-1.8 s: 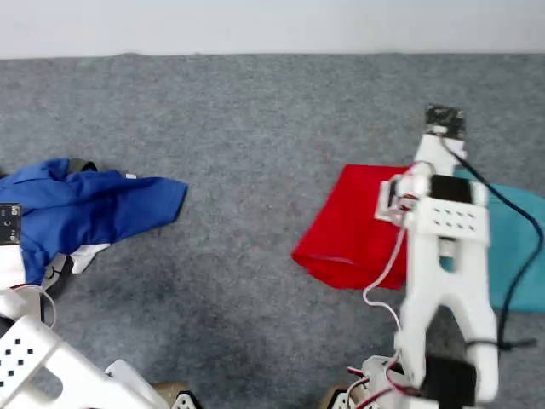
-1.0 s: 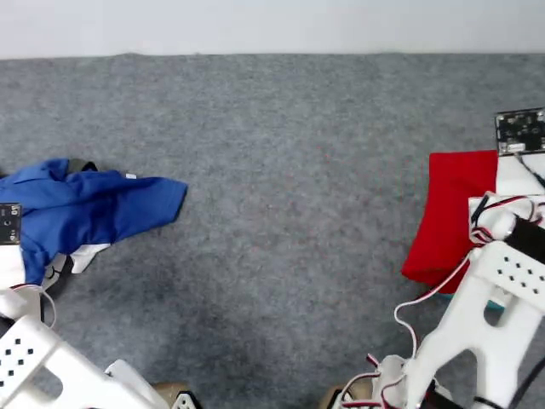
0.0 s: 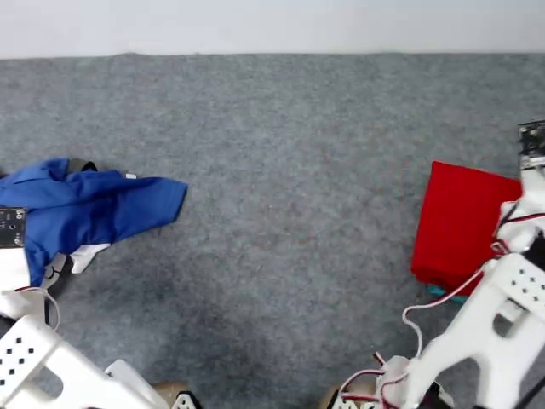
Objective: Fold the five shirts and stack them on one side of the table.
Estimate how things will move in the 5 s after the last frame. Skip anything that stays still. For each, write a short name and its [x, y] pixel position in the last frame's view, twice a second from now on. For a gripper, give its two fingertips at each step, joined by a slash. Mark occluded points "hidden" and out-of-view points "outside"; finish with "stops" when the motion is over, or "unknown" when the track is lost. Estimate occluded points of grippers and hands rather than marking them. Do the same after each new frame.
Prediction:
folded red shirt: [483, 234] [480, 236] [475, 244] [470, 251] [468, 252] [468, 252] [473, 248] [477, 245] [479, 243] [484, 240] [488, 237]
left gripper: [32, 289]/[43, 289] [32, 289]/[43, 289] [30, 286]/[41, 286] [42, 273]/[53, 275] [65, 268]/[76, 271] [60, 262]/[70, 264] stops
right gripper: [540, 203]/[521, 204] [480, 250]/[464, 254] [467, 262]/[455, 263] [461, 263]/[449, 263] [473, 250]/[461, 250] [508, 230]/[497, 230] [523, 217]/[513, 219] [513, 213]/[503, 214] [513, 211]/[503, 213] [525, 210]/[515, 213] [537, 210]/[527, 212]

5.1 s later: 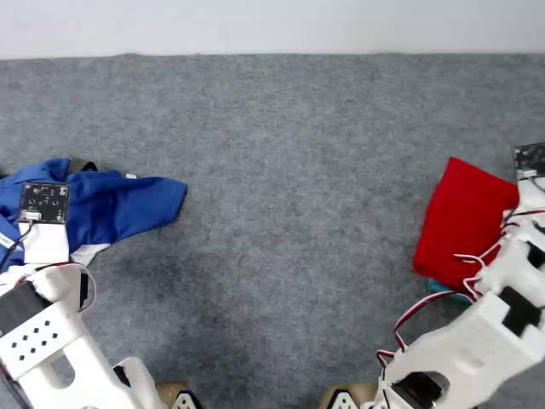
blue printed shirt: [61, 225] [61, 225] [61, 225] [61, 225] [61, 225] [61, 222] [121, 214] [193, 216] [237, 229] [245, 236] [252, 244]
left gripper: [62, 264]/[72, 266] [62, 264]/[72, 266] [84, 245]/[100, 250] [120, 213]/[146, 223] [138, 215]/[167, 228] [153, 189]/[164, 194] [202, 156]/[209, 160] [266, 152]/[273, 156] [295, 177]/[304, 182] [258, 182]/[274, 189] [220, 186]/[244, 195]
right gripper: [540, 210]/[530, 212] [522, 197]/[511, 199] [480, 208]/[465, 213] [422, 235]/[402, 245] [404, 254]/[380, 264] [403, 268]/[382, 278] [406, 261]/[384, 272] [407, 254]/[385, 266] stops

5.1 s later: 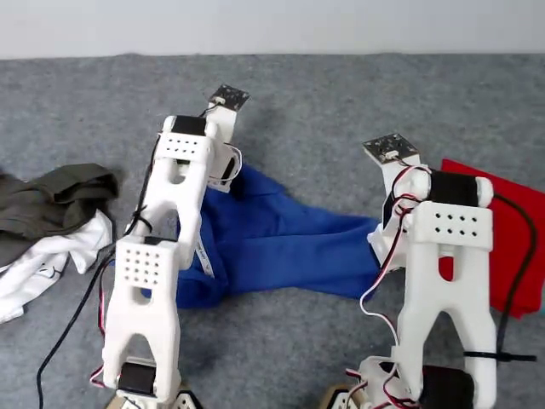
blue printed shirt: [254, 245] [251, 248] [249, 250] [247, 251] [247, 251] [242, 249] [238, 247] [234, 245] stops
left gripper: [213, 187]/[238, 196] [203, 197]/[226, 206] [193, 207]/[214, 217] [183, 210]/[204, 219] [170, 186]/[199, 189] [159, 183]/[180, 185] [148, 180]/[161, 181] [138, 178]/[145, 178] stops
right gripper: [407, 253]/[385, 265] [407, 250]/[385, 262] [407, 246]/[385, 259] [407, 244]/[385, 256] [407, 244]/[385, 256] [394, 239]/[373, 252] [380, 235]/[361, 248] [365, 223]/[346, 236] [343, 189]/[323, 199] [335, 194]/[318, 201] [330, 205]/[320, 210]

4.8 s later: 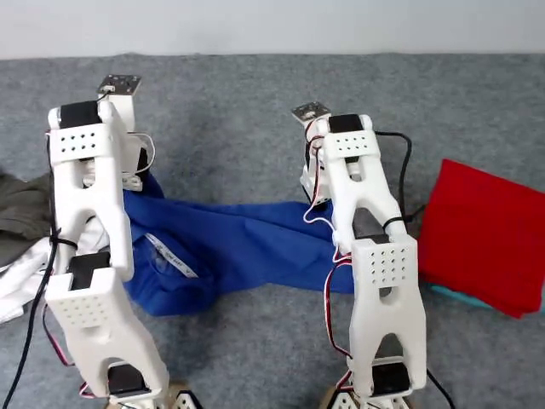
blue printed shirt: [233, 246] [231, 234] [222, 175] [221, 128] [238, 119] [256, 111] [256, 153] [255, 205] [253, 237] [252, 240] [258, 222]
left gripper: [136, 179]/[143, 179] [129, 165]/[136, 165] [93, 99]/[101, 99] [61, 55]/[71, 55] [43, 40]/[54, 40] [25, 24]/[37, 24] [7, 74]/[11, 74] [0, 141]/[1, 141] [92, 154]/[97, 157] [156, 136]/[162, 140] [180, 115]/[163, 103]
right gripper: [332, 204]/[318, 210] [337, 193]/[330, 196] [377, 125]/[369, 129] [410, 60]/[399, 64] [465, 40]/[454, 41] [520, 19]/[509, 17] [535, 65]/[523, 63] [521, 141]/[510, 139] [443, 156]/[435, 159] [390, 143]/[384, 148] [378, 126]/[395, 110]

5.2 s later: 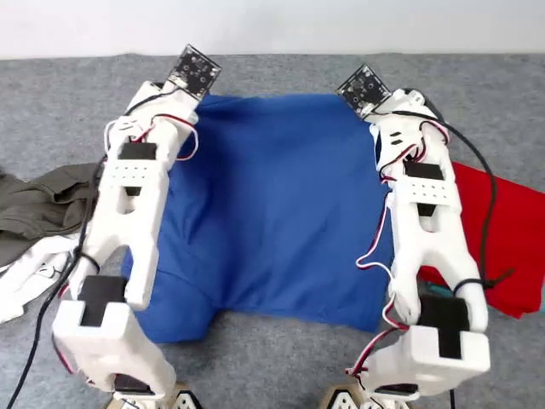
blue printed shirt: [262, 215] [262, 220] [255, 240] [249, 260] [247, 262] [247, 262] [247, 263] [247, 263] stops
left gripper: [187, 109]/[157, 86] [192, 124]/[180, 112] [188, 173]/[184, 170] [184, 222]/[189, 227] [164, 237]/[169, 241] [163, 237]/[169, 245] [152, 246]/[161, 255] [132, 251]/[143, 260] [88, 242]/[98, 246] [87, 247]/[96, 251] [86, 247]/[96, 251]
right gripper: [376, 120]/[409, 90] [377, 124]/[417, 100] [383, 181]/[400, 172] [388, 238]/[382, 244] [387, 265]/[381, 271] [380, 247]/[374, 253] [361, 238]/[354, 244] [338, 235]/[330, 241] [304, 259]/[293, 266] [304, 286]/[292, 293] [318, 304]/[308, 311]

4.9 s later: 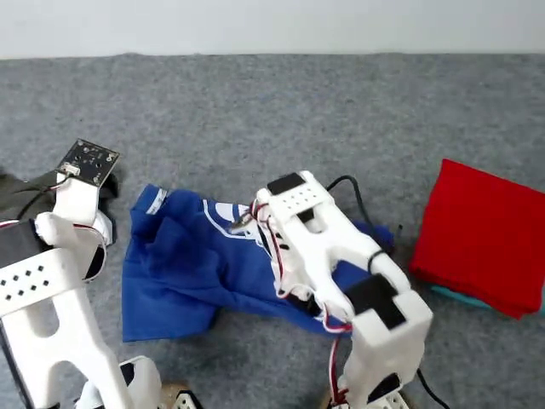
left gripper: [87, 247]/[96, 251] [74, 245]/[84, 249] [48, 243]/[58, 245] [47, 247]/[58, 249] stops
right gripper: [319, 308]/[308, 314] [328, 281]/[318, 287] [357, 242]/[346, 246] [370, 246]/[356, 249] [392, 253]/[377, 255] [391, 255]/[376, 257] [392, 256]/[377, 258] [392, 259]/[379, 260] [390, 255]/[380, 256] [391, 245]/[382, 246] [392, 237]/[384, 238]

